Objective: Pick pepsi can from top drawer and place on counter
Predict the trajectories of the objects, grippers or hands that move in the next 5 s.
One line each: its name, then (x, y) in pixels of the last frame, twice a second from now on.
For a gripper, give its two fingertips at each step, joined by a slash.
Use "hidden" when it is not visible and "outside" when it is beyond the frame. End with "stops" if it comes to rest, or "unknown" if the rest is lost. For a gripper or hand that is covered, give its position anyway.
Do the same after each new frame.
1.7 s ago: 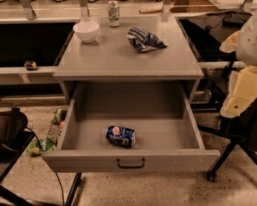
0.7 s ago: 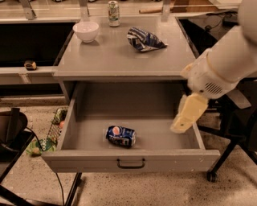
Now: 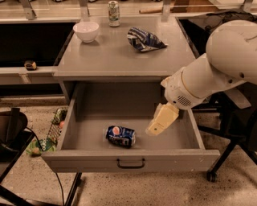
robot gripper: (150, 133)/(153, 123) (144, 134)/(148, 124) (136, 136)/(140, 125) (128, 138)/(132, 128) (122, 141)/(126, 130) (117, 145)/(122, 132) (116, 147)/(121, 134) (115, 149)/(121, 135) (116, 144)/(121, 128) (115, 142)/(120, 128) (117, 139)/(122, 125)

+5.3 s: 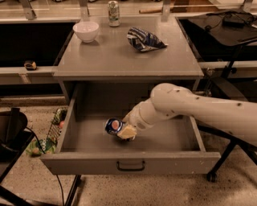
blue pepsi can: (120, 130) (130, 116) (138, 106) (142, 100) (153, 83) (163, 65) (162, 64) (159, 54) (157, 47) (154, 48) (154, 53)
robot gripper: (120, 136)/(124, 122) (130, 123)/(135, 108) (139, 114)/(143, 97) (142, 108)/(147, 91) (152, 92)/(158, 74) (162, 73)/(169, 56) (161, 72)/(169, 54) (158, 60)/(165, 44) (156, 52)/(163, 38) (154, 53)/(160, 40) (154, 56)/(160, 44)

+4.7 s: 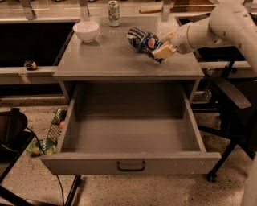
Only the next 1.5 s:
blue pepsi can: (154, 49) (154, 54) (155, 56) (156, 56)
robot gripper: (153, 54)/(159, 41) (154, 57)/(160, 45) (154, 62)/(162, 45) (155, 66)/(165, 43)

